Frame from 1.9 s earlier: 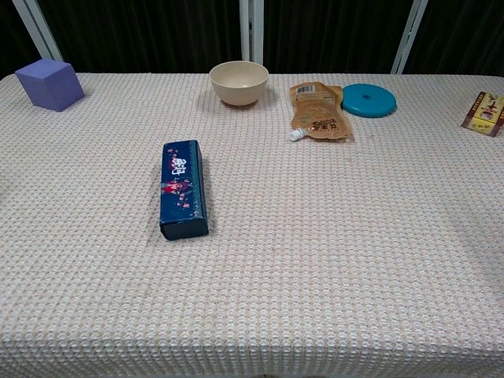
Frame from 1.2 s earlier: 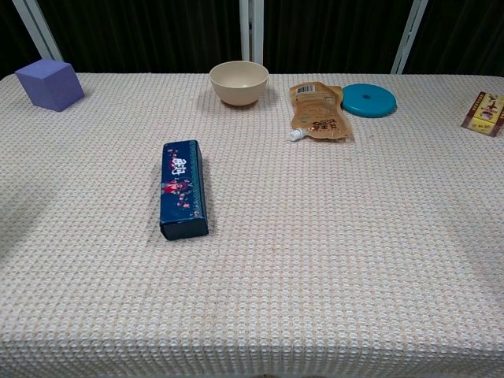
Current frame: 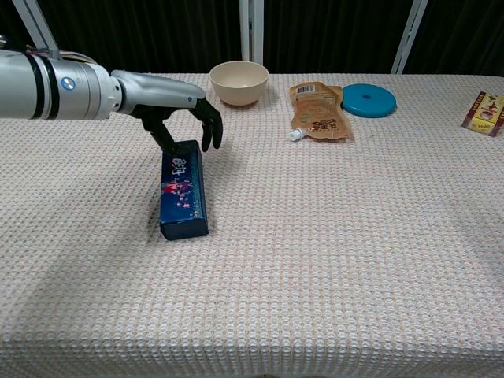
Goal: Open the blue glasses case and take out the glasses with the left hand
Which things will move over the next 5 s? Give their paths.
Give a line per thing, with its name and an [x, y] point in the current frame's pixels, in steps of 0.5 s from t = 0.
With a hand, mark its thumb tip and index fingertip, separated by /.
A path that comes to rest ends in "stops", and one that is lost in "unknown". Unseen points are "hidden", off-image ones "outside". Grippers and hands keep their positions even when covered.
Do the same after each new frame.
blue glasses case: [184, 190] [163, 195] [155, 198] [155, 198] [154, 196] [150, 192] [147, 179] [147, 172] [147, 172] [147, 173] [163, 155]
thin-framed glasses: hidden hidden hidden hidden hidden hidden [150, 183] [150, 183] [150, 183] [150, 183] [148, 158]
left robot hand: [190, 150]/[205, 150] [137, 153]/[141, 161] [126, 172]/[149, 146] [150, 206]/[176, 169] [150, 200]/[172, 173] [150, 193]/[165, 169] [142, 174]/[159, 149] [129, 144]/[149, 119] [126, 168]/[159, 124] [122, 196]/[167, 134] [117, 143]/[127, 87]

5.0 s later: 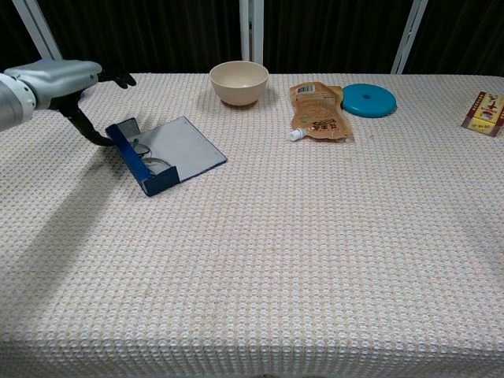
blue glasses case: [163, 155] [163, 155] [163, 155] [155, 158] [122, 169] [115, 171] [119, 177] [131, 196] stops
thin-framed glasses: [148, 158] [148, 158] [148, 158] [138, 160] [106, 162] [99, 161] [108, 164] [141, 176] stops
left robot hand: [117, 143]/[127, 87] [128, 126]/[139, 126] [135, 154]/[146, 154] [127, 171]/[134, 172] [80, 154]/[82, 157] [79, 119]/[86, 122] [110, 138]/[112, 139] [155, 150]/[160, 154] [142, 156]/[149, 155] [134, 161]/[141, 155] [132, 163]/[139, 156]

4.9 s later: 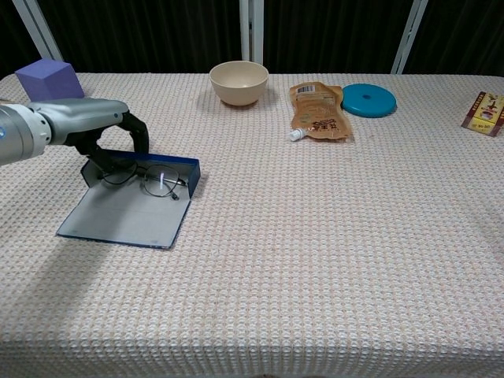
blue glasses case: [131, 198] [129, 198] [142, 156] [148, 138] [150, 139] [155, 132] [161, 135] [170, 144] stops
thin-framed glasses: [141, 176] [139, 175] [150, 136] [157, 119] [160, 124] [163, 113] [166, 142] [171, 171] [172, 176] stops
left robot hand: [132, 164]/[139, 156] [131, 161]/[138, 155] [146, 119]/[148, 112] [140, 108]/[147, 96] [146, 108]/[153, 98] [149, 97]/[154, 83] [152, 104]/[165, 89] [152, 115]/[161, 95] [161, 141]/[173, 123] [167, 170]/[184, 155] [160, 185]/[173, 174]

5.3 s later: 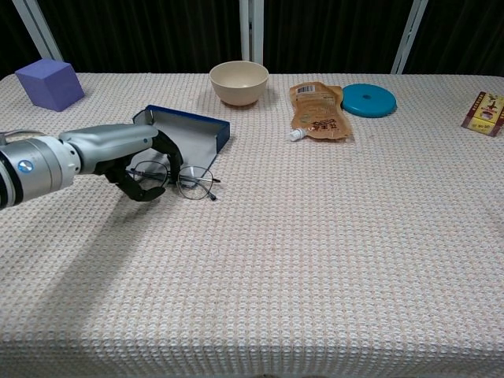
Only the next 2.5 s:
thin-framed glasses: [174, 180] [179, 179] [169, 173] [128, 196] [112, 221] [117, 226]
left robot hand: [164, 189]/[173, 182] [175, 180]/[179, 177] [164, 173]/[167, 169] [121, 194]/[124, 189] [96, 202]/[110, 148] outside

